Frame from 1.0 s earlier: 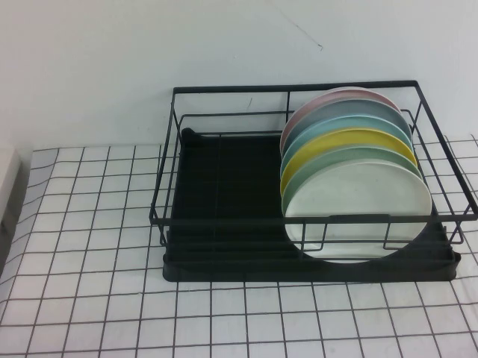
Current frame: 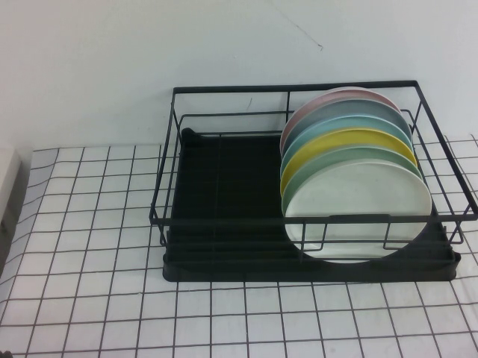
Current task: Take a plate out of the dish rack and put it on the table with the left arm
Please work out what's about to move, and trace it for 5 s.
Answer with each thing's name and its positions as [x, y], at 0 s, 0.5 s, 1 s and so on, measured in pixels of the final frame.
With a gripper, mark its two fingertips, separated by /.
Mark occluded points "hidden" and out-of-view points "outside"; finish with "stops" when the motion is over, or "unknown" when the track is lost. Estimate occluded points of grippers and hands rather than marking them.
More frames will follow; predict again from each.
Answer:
robot's left gripper: outside outside outside outside outside [23, 351]/[23, 351] [108, 282]/[108, 282] [245, 214]/[245, 214] [321, 194]/[330, 206] [311, 166]/[326, 189] [314, 173]/[323, 188]

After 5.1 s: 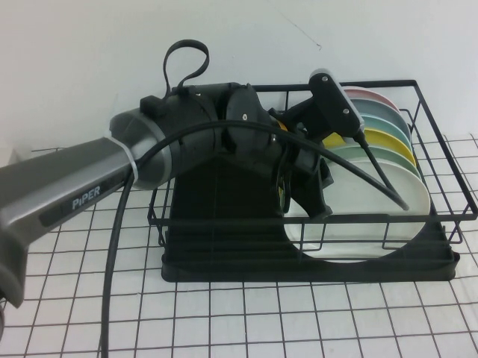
white plate: [358, 211] [392, 133] [366, 254] [340, 353] [333, 354] [330, 357] stops
robot's left gripper: [315, 174]/[319, 180] [329, 98]/[334, 103] [286, 240]/[293, 243] [278, 334]/[284, 336] [272, 341]/[278, 343] [257, 329]/[286, 337] [289, 308]/[302, 313] [290, 256]/[291, 256] [251, 333]/[251, 334] [279, 348]/[279, 349] [158, 271]/[159, 271]

